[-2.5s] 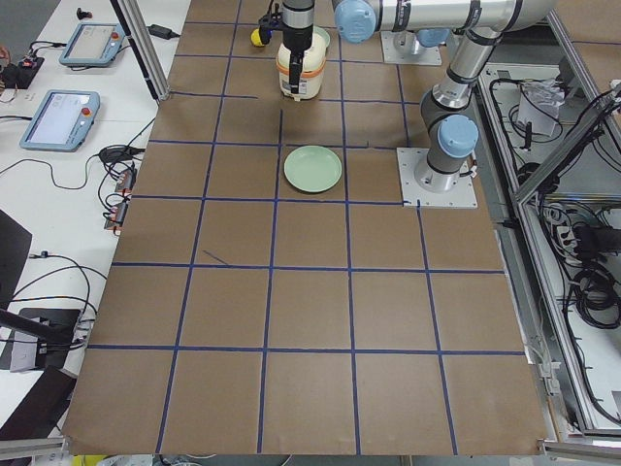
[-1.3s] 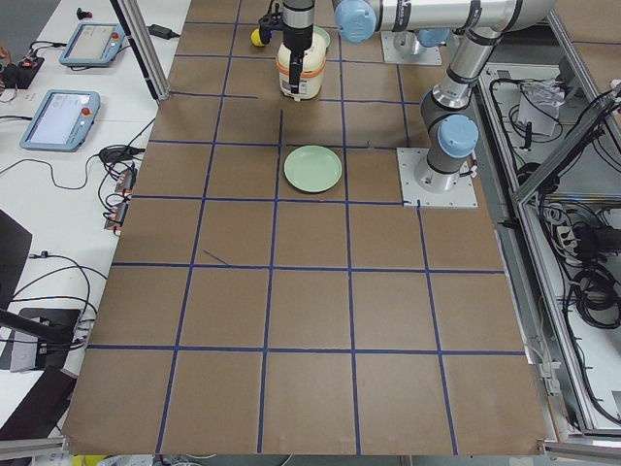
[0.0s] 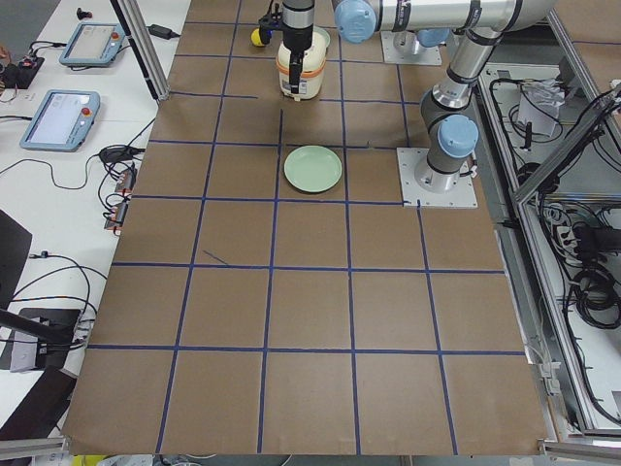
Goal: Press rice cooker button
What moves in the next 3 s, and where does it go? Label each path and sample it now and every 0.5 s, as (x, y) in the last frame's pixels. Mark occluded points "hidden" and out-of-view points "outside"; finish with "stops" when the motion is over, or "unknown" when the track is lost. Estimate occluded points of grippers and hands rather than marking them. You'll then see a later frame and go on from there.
white rice cooker lid: (301, 51) (300, 47) (299, 42) stops

